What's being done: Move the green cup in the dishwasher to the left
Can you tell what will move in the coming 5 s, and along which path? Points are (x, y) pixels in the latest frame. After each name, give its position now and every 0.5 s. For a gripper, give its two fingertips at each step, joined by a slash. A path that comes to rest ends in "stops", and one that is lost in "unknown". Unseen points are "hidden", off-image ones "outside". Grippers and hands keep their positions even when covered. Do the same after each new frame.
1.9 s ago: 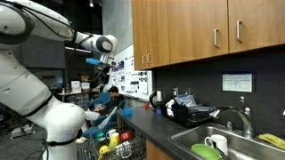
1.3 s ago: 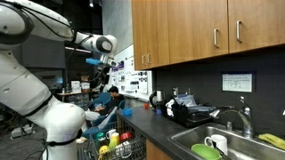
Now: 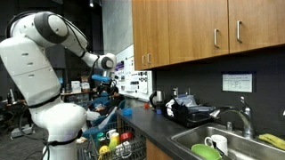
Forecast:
gripper: (108, 101)/(100, 98) (110, 106)/(101, 104) (115, 110)/(106, 109) (116, 118)/(107, 116) (115, 125)/(106, 123) (116, 130)/(107, 129) (121, 133)/(111, 132) (119, 138)/(110, 137) (116, 143)/(107, 141) stops

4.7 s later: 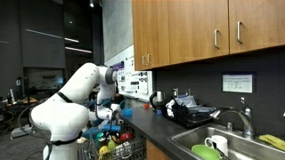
light green cup: (113, 143) (112, 144) (112, 143) (112, 142) (113, 137) (113, 131) (113, 126) (112, 124) (112, 121) (113, 122) (114, 124)
gripper: (116, 142)/(107, 141) (116, 144)/(107, 143) (115, 145)/(109, 144) (116, 142)/(109, 142) (117, 137)/(110, 136) (118, 130)/(111, 129) (117, 125)/(111, 125) (115, 121)/(109, 121) (116, 120)/(110, 119) (117, 120)/(111, 120) (117, 122)/(111, 121)

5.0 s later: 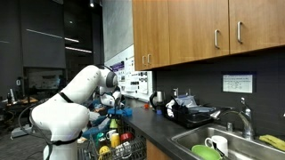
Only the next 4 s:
light green cup: (114, 124) (114, 125) (114, 127) (115, 128) (115, 133) stops
gripper: (117, 122)/(111, 121) (117, 124)/(112, 123) (118, 125)/(112, 124) (118, 125)/(113, 125) (119, 125)/(112, 123) (119, 122)/(112, 120) (118, 112)/(110, 110) (111, 109)/(102, 107) (109, 106)/(100, 104)

